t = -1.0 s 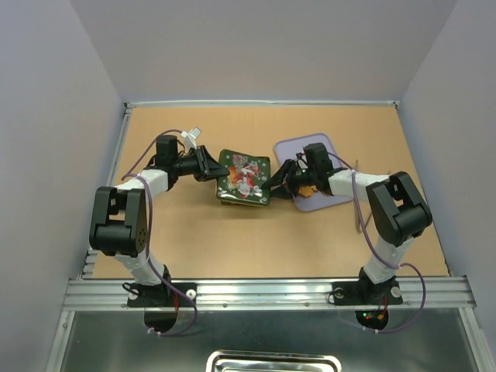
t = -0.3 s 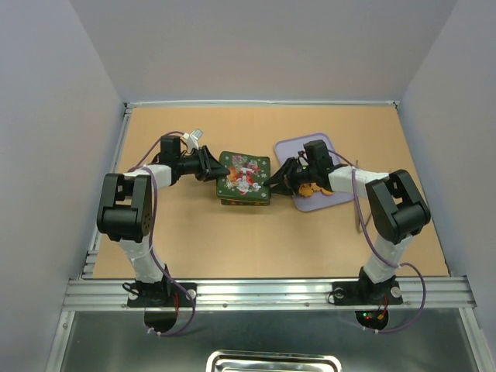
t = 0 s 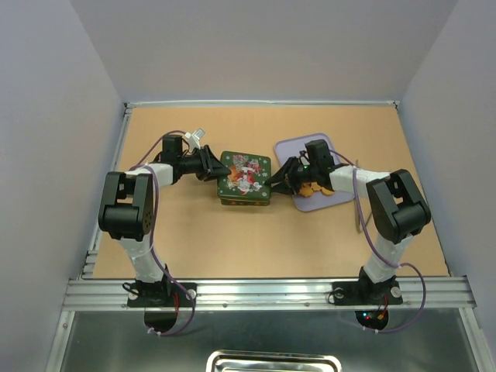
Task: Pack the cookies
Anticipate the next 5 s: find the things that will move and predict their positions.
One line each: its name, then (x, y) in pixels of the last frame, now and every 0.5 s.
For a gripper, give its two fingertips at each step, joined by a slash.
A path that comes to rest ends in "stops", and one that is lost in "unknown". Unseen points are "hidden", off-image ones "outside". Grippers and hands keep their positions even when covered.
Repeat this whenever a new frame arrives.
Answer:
green square cookie tin base: (245, 183) (236, 184) (235, 184) (235, 184) (235, 184) (237, 185) (239, 185) (241, 185) (242, 185) (246, 186) (251, 188)
robot's left gripper: (227, 175)/(230, 172) (221, 169)/(230, 166) (217, 169)/(227, 165) (205, 161)/(217, 158) (207, 183)/(218, 179) (210, 177)/(221, 173) (213, 182)/(223, 177) (216, 180)/(225, 175) (218, 182)/(227, 178) (219, 181)/(225, 179) (226, 186)/(228, 185)
robot's right gripper: (264, 183)/(267, 189) (263, 171)/(265, 177) (263, 172)/(265, 177) (263, 175)/(265, 180) (264, 183)/(266, 187) (266, 192)/(267, 194) (266, 193)/(267, 195) (265, 191)/(266, 192) (266, 189)/(267, 190) (262, 180)/(267, 186) (254, 178)/(261, 183)

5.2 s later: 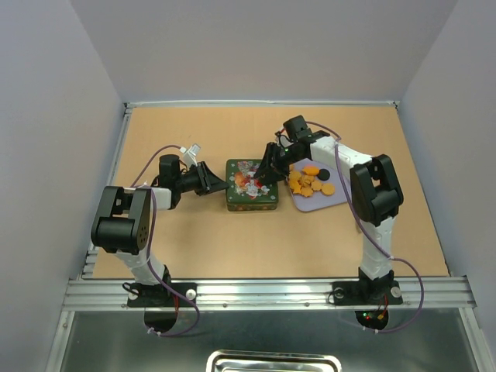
robot's left gripper: (226, 186)/(228, 185) (220, 189)/(228, 186) (212, 179)/(225, 174) (204, 148)/(220, 145) (161, 151)/(185, 147) (136, 190)/(160, 179) (143, 172)/(168, 165) (151, 173)/(175, 169) stops
robot's right gripper: (254, 178)/(261, 183) (254, 178)/(261, 182) (253, 172)/(260, 177) (251, 152)/(258, 156) (292, 154)/(304, 155) (308, 181)/(329, 176) (307, 180)/(327, 176) (308, 186)/(329, 183) (326, 182)/(352, 185) (336, 186)/(362, 190) (344, 188)/(368, 193)

